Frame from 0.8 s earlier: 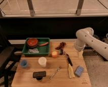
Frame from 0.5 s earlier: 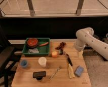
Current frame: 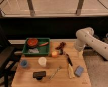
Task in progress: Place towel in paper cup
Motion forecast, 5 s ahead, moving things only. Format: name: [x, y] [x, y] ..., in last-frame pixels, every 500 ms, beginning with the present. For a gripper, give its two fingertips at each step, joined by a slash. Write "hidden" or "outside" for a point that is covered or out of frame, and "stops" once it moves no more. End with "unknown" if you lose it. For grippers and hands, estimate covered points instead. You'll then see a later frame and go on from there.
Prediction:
robot's right gripper: [78, 58]/[72, 50] [78, 58]/[72, 50] [78, 58]/[72, 50] [78, 57]/[70, 49] [71, 51]/[61, 47] [65, 49]/[55, 46] [64, 49]/[54, 46] [55, 47]/[45, 45] [48, 45]/[37, 45] [41, 47]/[30, 47] [40, 47]/[30, 48]

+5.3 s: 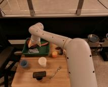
grey towel: [34, 51] [34, 51] [34, 51] [34, 51] [34, 51] [34, 49] [35, 46] [36, 47] [37, 53] [39, 59] [42, 62]
robot's right gripper: [40, 47]/[30, 48] [39, 49]/[30, 50] [39, 51]/[30, 53] [37, 54]/[30, 54] [34, 54]/[33, 54] [34, 53]/[33, 53] [35, 48]/[34, 48] [37, 49]/[37, 49] [38, 56]/[36, 57] [44, 63]/[34, 63] [48, 65]/[35, 63]

